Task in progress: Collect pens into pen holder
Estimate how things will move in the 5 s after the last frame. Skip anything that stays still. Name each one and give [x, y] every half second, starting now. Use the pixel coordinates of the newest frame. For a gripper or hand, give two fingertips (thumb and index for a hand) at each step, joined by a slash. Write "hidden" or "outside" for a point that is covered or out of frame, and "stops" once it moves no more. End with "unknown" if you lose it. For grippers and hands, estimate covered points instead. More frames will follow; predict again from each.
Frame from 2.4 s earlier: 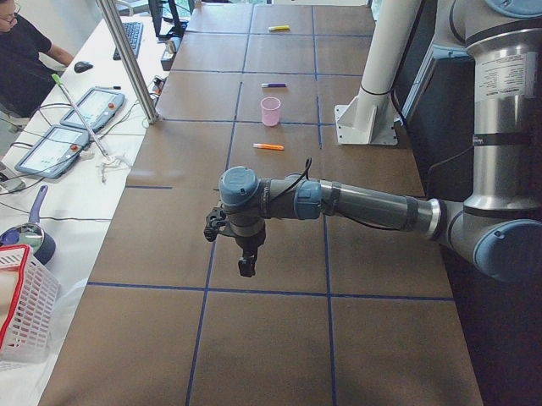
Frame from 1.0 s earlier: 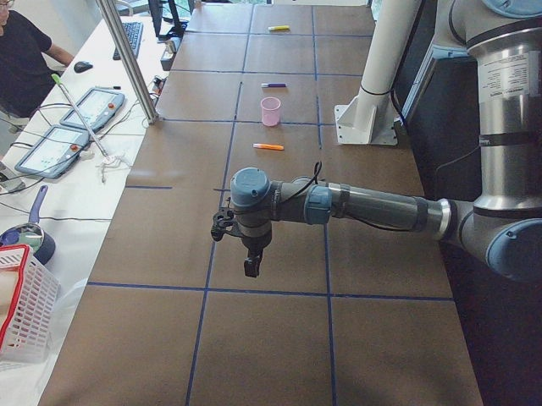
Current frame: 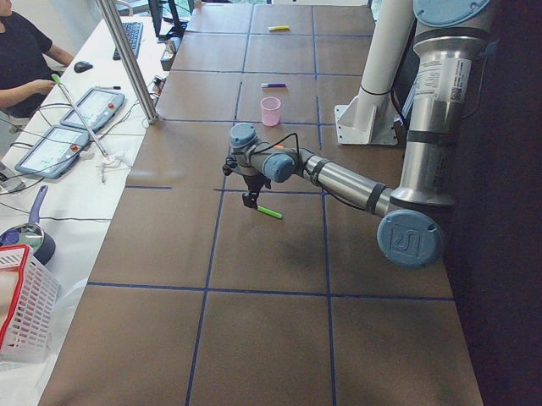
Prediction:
green pen: [267, 211] [267, 211] [267, 211] [267, 211] [267, 211] [263, 201] [260, 189] [257, 172] [260, 127] [262, 104] [263, 95]
hand on the left: [53, 82]/[57, 85] [49, 89]/[51, 93] [44, 95]/[46, 101] [40, 100]/[41, 107] [37, 102]/[38, 108] [37, 102]/[38, 108] [38, 102]/[38, 108] [38, 103]/[37, 110] [31, 116]/[27, 125] stops
robot's left gripper: [257, 208]/[269, 190] [254, 214]/[267, 198] [253, 214]/[265, 200] [257, 216]/[267, 203] [260, 216]/[267, 206] [261, 216]/[267, 209] [262, 212]/[264, 209] [253, 172]/[255, 169] [258, 127]/[259, 124] [260, 100]/[262, 97] [262, 96]/[263, 93]

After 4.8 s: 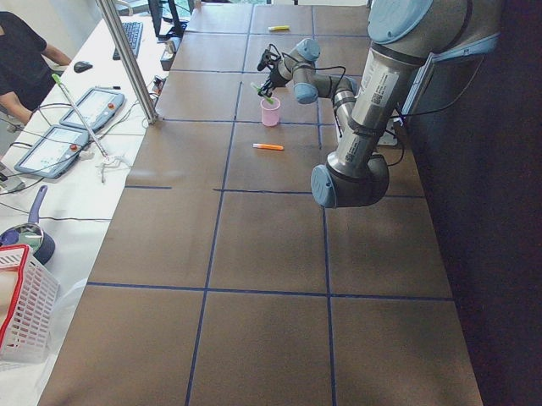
green pen: [263, 94] [264, 96] [265, 98] [268, 107] [269, 112] stops
yellow pen: [279, 28] [279, 28] [279, 28] [279, 28] [279, 28] [279, 28] [279, 28] [279, 28] [279, 28] [273, 33] [265, 41]
robot's left gripper: [260, 96]/[261, 93] [264, 93]/[265, 90] [264, 96]/[265, 93] [264, 100]/[269, 86] [258, 101]/[263, 87] [249, 123]/[254, 108] [247, 136]/[255, 122] [248, 135]/[256, 121] stops
robot's right gripper: [297, 5]/[294, 0] [297, 5]/[294, 0] [297, 5]/[294, 0] [297, 6]/[295, 1] [292, 12]/[289, 6] [282, 21]/[280, 14] [279, 26]/[277, 20] [278, 30]/[276, 24] [278, 31]/[277, 28] [277, 31]/[277, 29] [268, 28]/[268, 27]

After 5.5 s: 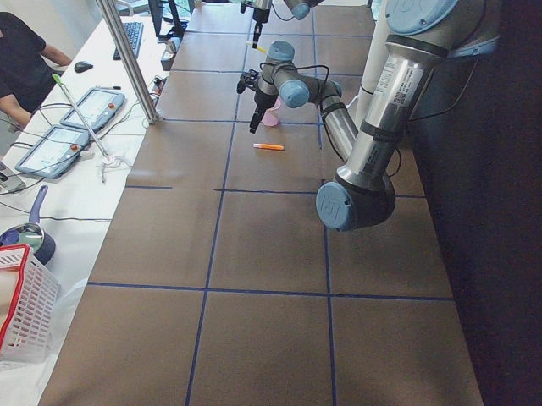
yellow pen: [257, 47] hidden hidden hidden [272, 107] hidden hidden hidden hidden hidden hidden
robot's left gripper: [252, 133]/[260, 119] [253, 133]/[260, 119] [253, 132]/[260, 118] [253, 132]/[260, 118] [253, 132]/[259, 118] [251, 139]/[257, 126] [257, 146]/[261, 133] [262, 148]/[266, 135] [263, 149]/[267, 136] [263, 151]/[267, 139] [264, 151]/[267, 142]
robot's right gripper: [254, 49]/[255, 48] [253, 72]/[254, 71] [261, 84]/[261, 82] [262, 87]/[263, 86] [267, 89]/[268, 82] [271, 78]/[272, 73] [269, 66]/[272, 62] [269, 62]/[272, 58] stops

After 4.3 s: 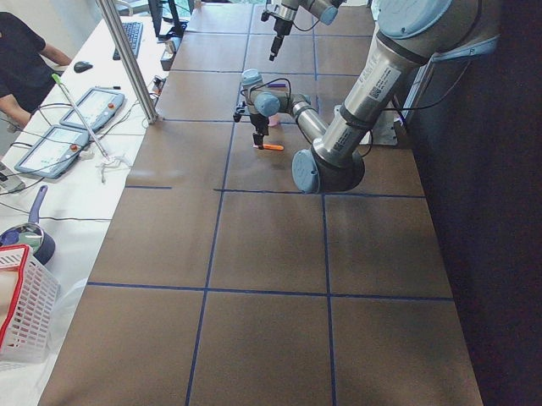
orange pen: [268, 146] [268, 146] [268, 146] [268, 145] [267, 141] [256, 113] [255, 94] [263, 88] [267, 98] [271, 109] hidden
robot's left gripper: [262, 150]/[267, 137] [263, 151]/[267, 141] [265, 152]/[268, 145] [265, 151]/[267, 147] [265, 146]/[266, 143] [256, 118]/[257, 116] [250, 91]/[251, 87] [261, 89]/[262, 86] [263, 97]/[264, 94] [264, 98]/[267, 91] [265, 100]/[270, 85]

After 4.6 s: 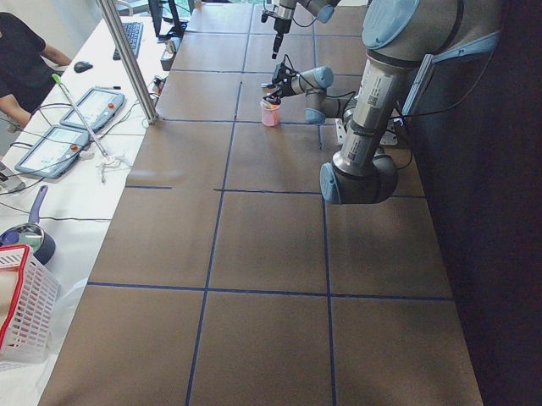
robot's left gripper: [264, 99]/[268, 89] [265, 100]/[270, 84] [254, 111]/[262, 96] [246, 133]/[253, 118] stops
robot's right gripper: [274, 59]/[276, 53] [273, 59]/[275, 53] [269, 60]/[270, 53] [265, 71]/[267, 64] [273, 81]/[275, 73] [276, 86]/[278, 78] [275, 87]/[277, 81] [274, 87]/[275, 82] stops

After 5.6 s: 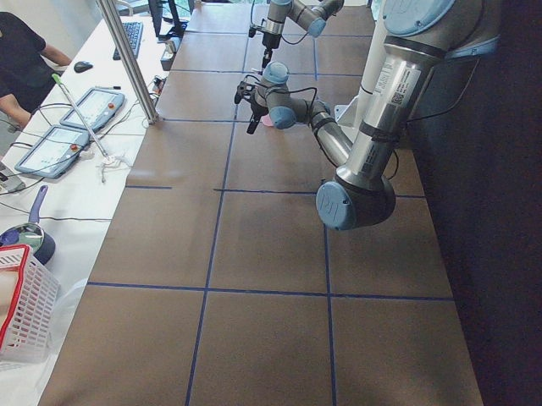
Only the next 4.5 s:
purple pen: [263, 72] [261, 74] [261, 79] hidden hidden hidden hidden hidden hidden [272, 107]
robot's left gripper: [249, 133]/[256, 117] [250, 135]/[256, 118] [250, 137]/[256, 121] [250, 138]/[257, 121] [251, 138]/[257, 121] [251, 138]/[257, 121] [251, 139]/[257, 123] [247, 153]/[256, 137] [239, 186]/[251, 171] [230, 219]/[246, 202]
robot's right gripper: [263, 76]/[263, 75] [258, 78]/[259, 77] [258, 83]/[259, 82] [261, 90]/[262, 89] [263, 95]/[264, 94] [264, 97]/[264, 95] [265, 88]/[268, 83] [261, 69]/[265, 64] [257, 52]/[261, 46] [260, 31]/[261, 24]

